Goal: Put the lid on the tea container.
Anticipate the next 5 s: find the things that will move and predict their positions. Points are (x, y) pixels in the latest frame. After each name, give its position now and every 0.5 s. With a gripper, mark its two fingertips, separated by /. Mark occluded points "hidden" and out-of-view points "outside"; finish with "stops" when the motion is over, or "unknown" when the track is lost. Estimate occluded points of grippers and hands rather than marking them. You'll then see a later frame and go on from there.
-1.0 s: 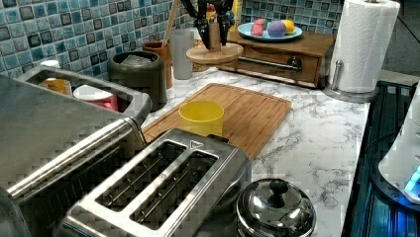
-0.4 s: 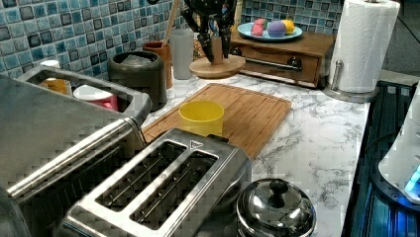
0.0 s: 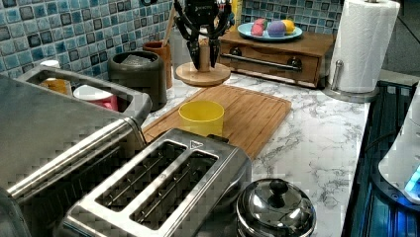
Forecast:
round wooden lid with handle: (203, 71) (203, 72) (203, 70) (176, 42) (159, 16) (142, 19) (133, 31) (136, 51) (132, 48) (136, 51) (136, 52)
black robot gripper: (198, 69)/(213, 67) (198, 71)/(213, 69) (197, 69)/(212, 65) (171, 39)/(186, 39) (154, 14)/(169, 14) (137, 17)/(151, 18) (128, 29)/(142, 29) (130, 49)/(144, 47) (126, 46)/(140, 45) (127, 46)/(144, 45) (114, 40)/(143, 39)

